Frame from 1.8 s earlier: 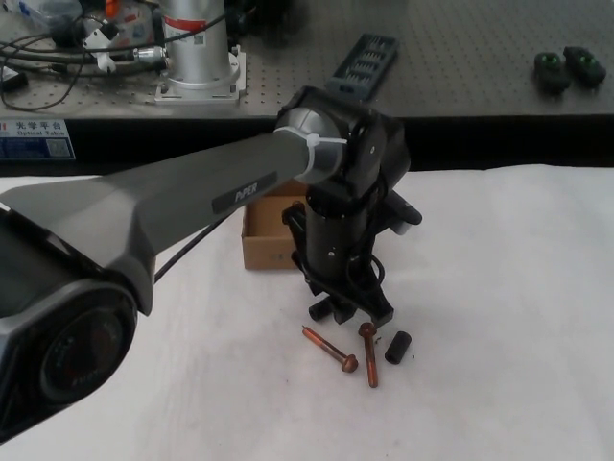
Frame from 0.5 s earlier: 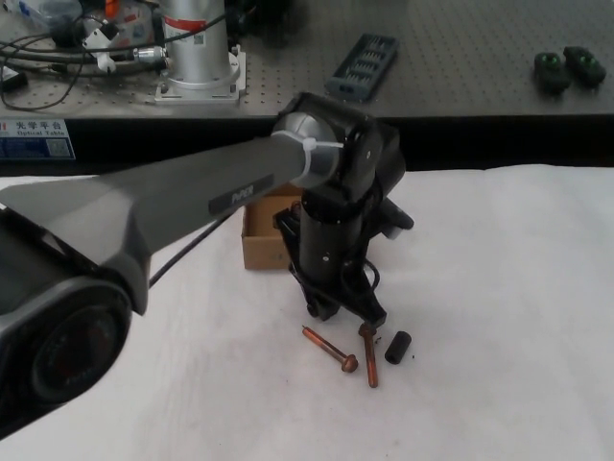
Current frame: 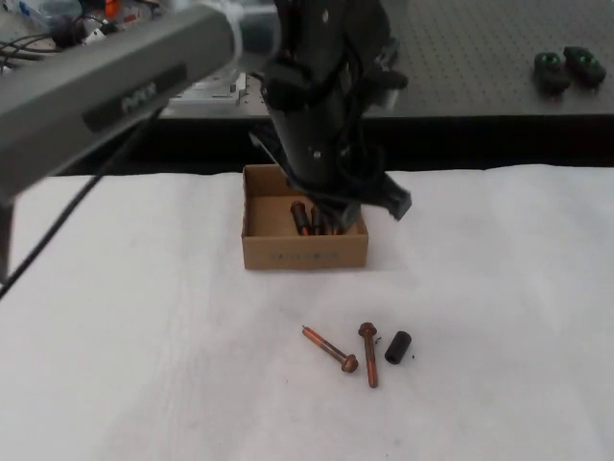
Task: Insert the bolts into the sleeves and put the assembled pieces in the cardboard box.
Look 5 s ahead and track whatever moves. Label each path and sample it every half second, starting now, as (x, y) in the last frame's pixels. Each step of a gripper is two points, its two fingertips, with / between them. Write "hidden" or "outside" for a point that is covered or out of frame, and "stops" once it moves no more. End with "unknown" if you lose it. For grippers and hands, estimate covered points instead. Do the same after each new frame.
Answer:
black sleeve: hidden hidden hidden (199, 340) (196, 348) (193, 355) (192, 358) (192, 358) (192, 358) (241, 354) (350, 380)
copper bolt: (370, 354) (370, 354) (370, 354) (370, 354) (368, 354) (366, 354) (363, 354) (361, 354) (361, 353) (390, 303) (473, 235)
robot's left gripper: (384, 129)/(398, 136) (367, 115)/(382, 123) (256, 191)/(274, 201) (213, 221)/(230, 233) (212, 228)/(229, 241) (210, 241)/(226, 253) (210, 241)/(226, 253) (210, 241)/(226, 253) (210, 241)/(226, 253) (251, 246)/(266, 258) (374, 287)/(383, 309)
robot's right gripper: outside (598, 390)/(602, 388) (441, 339)/(445, 338) (371, 348)/(373, 348) (370, 301)/(390, 299) (368, 321)/(388, 319) (346, 323)/(366, 322) (354, 336)/(374, 334) (358, 335)/(369, 334) (391, 276)/(402, 274) (497, 177)/(510, 172)

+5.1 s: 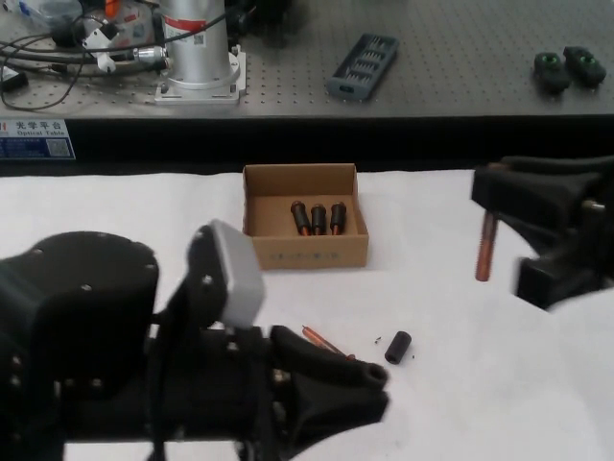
black sleeve: (372, 385) (398, 341) (389, 301) (390, 293) (391, 292) (391, 291) (378, 265) (356, 222) (335, 179) (315, 157) (295, 139)
copper bolt: (490, 222) (475, 234) (405, 215) (401, 215) (401, 214) (392, 228) (374, 225) (354, 206) (335, 186) (315, 167) (295, 149)
robot's left gripper: (404, 299)/(414, 323) (403, 245)/(414, 272) (380, 208)/(392, 236) (377, 198)/(389, 226) (377, 199)/(388, 228) (375, 202)/(386, 231) (371, 194)/(382, 223) (348, 153)/(363, 177) (347, 57)/(366, 63) (309, 41)/(325, 43) (320, 28)/(334, 27)
robot's right gripper: (506, 176)/(519, 170) (481, 185)/(490, 172) (413, 160)/(423, 146) (409, 161)/(418, 147) (408, 163)/(418, 148) (385, 182)/(394, 167) (397, 230)/(405, 211) (417, 229)/(450, 174) outside outside outside

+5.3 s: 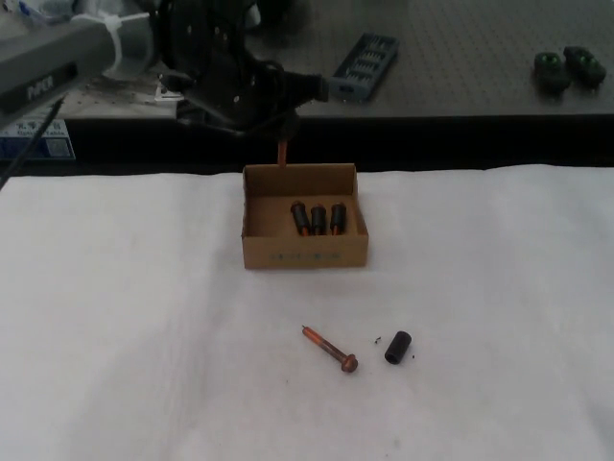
black sleeve: (283, 128) (285, 182) (286, 206) (288, 214) (291, 215) (294, 216) hidden hidden hidden hidden hidden
copper bolt: (283, 137) (285, 192) (287, 213) (289, 221) (293, 222) (296, 224) hidden hidden hidden hidden hidden
copper bolt: (331, 350) (331, 350) (331, 350) (331, 350) (331, 350) (331, 350) (331, 350) (331, 350) (334, 349) (343, 346) (315, 343)
copper bolt with black sleeve: (301, 220) (301, 220) (301, 220) (304, 220) (310, 219) (315, 219) hidden hidden hidden hidden hidden
robot's left gripper: (301, 45)/(315, 43) (304, 115)/(316, 113) (306, 145)/(317, 144) (307, 147)/(325, 144) (330, 86)/(349, 90) (358, 151)/(356, 176) (378, 236)/(368, 260) (389, 256)/(378, 279) (390, 271)/(379, 293) (393, 287)/(390, 294) (425, 174)/(428, 181)

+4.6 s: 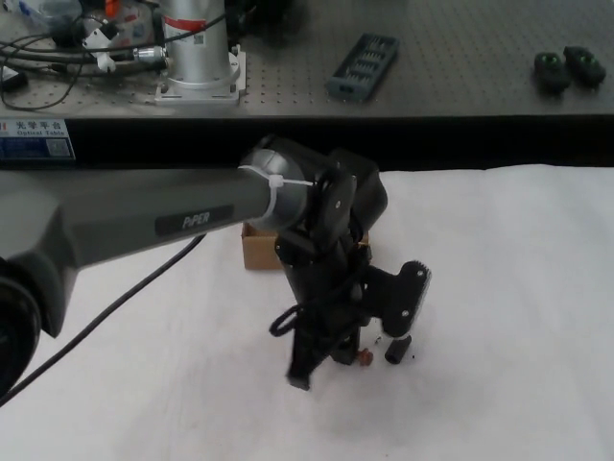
copper bolt: (344, 346) (308, 342) (272, 339) (219, 346) (188, 369) (185, 396) stops
robot's left gripper: (397, 285)/(395, 291) (414, 155)/(418, 162) (361, 169)/(367, 176) (233, 220)/(240, 229) (187, 234)/(195, 245) (190, 265)/(198, 275) stops
robot's right gripper: outside outside (531, 403)/(532, 398) (408, 337)/(407, 333) (393, 327)/(391, 324) (402, 335)/(401, 333) (403, 341)/(393, 314) (408, 346)/(398, 321) (406, 352)/(397, 327) (407, 357)/(399, 332) (412, 366)/(404, 342)

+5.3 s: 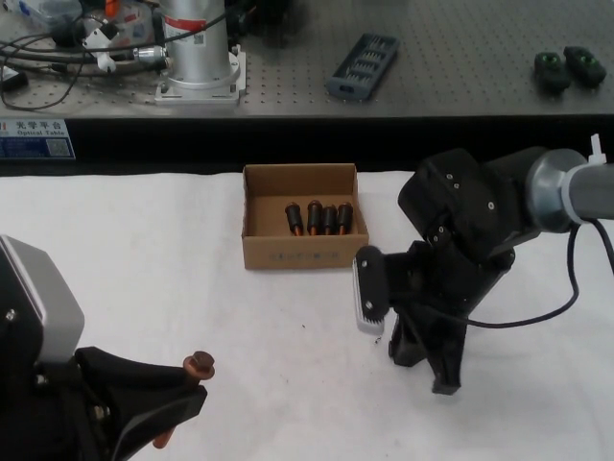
copper bolt: (185, 399) (212, 364) (302, 315) (391, 285) (402, 259) (405, 254) (407, 250) (408, 248) (407, 288) (413, 281) (397, 210)
black sleeve: (398, 348) (388, 332) (420, 335) (431, 379) (416, 338) (404, 319) (401, 315) (400, 311) (402, 305) (411, 264) (394, 194)
robot's left gripper: (190, 268)/(198, 278) (189, 244)/(196, 253) (270, 178)/(276, 187) (394, 171)/(400, 182) (404, 140)/(411, 151) (405, 140)/(412, 152) (406, 134)/(412, 145) (407, 132)/(414, 144) (398, 123)/(425, 167) (387, 104)/(416, 139) (274, 106)/(276, 106)
robot's right gripper: (402, 354)/(402, 345) (389, 325)/(394, 317) (429, 331)/(435, 322) (434, 399)/(438, 386) (420, 328)/(427, 317) (405, 325)/(411, 315) (401, 324)/(407, 314) (400, 312)/(406, 301) (401, 301)/(406, 289) (406, 267)/(413, 258) (400, 172)/(409, 169)

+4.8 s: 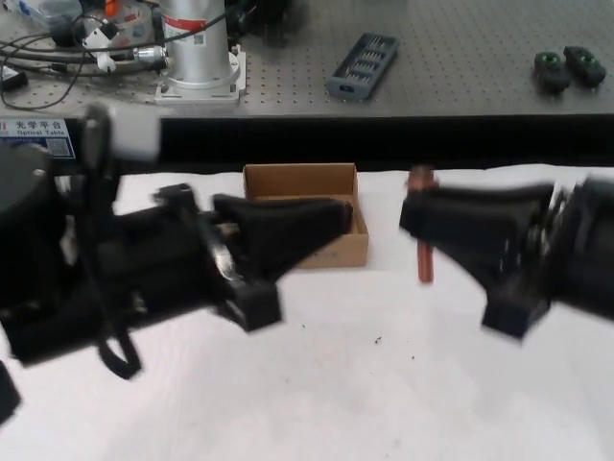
copper bolt: (423, 225) (359, 188) (331, 158) (301, 166) (290, 186) (283, 207) (279, 219) (281, 220) stops
black sleeve: (421, 207) (354, 174) (326, 146) (298, 156) (287, 177) (280, 199) (276, 212) (278, 213) stops
robot's left gripper: (338, 98)/(347, 105) (255, 149)/(256, 149) (162, 185)/(163, 185) (103, 193)/(105, 193) (106, 223)/(107, 223) (107, 245)/(109, 246) (108, 256)/(109, 256) (92, 238)/(93, 239) (53, 268)/(54, 268) (33, 271)/(35, 271) (33, 277)/(34, 277)
robot's right gripper: (425, 189)/(434, 184) (344, 169)/(353, 167) (323, 139)/(331, 139) (296, 146)/(304, 146) (268, 191)/(276, 190) (272, 203)/(284, 201) (279, 203)/(290, 202) (296, 91)/(299, 90) (328, 108)/(331, 107) (448, 199)/(452, 197) (488, 306)/(492, 304)

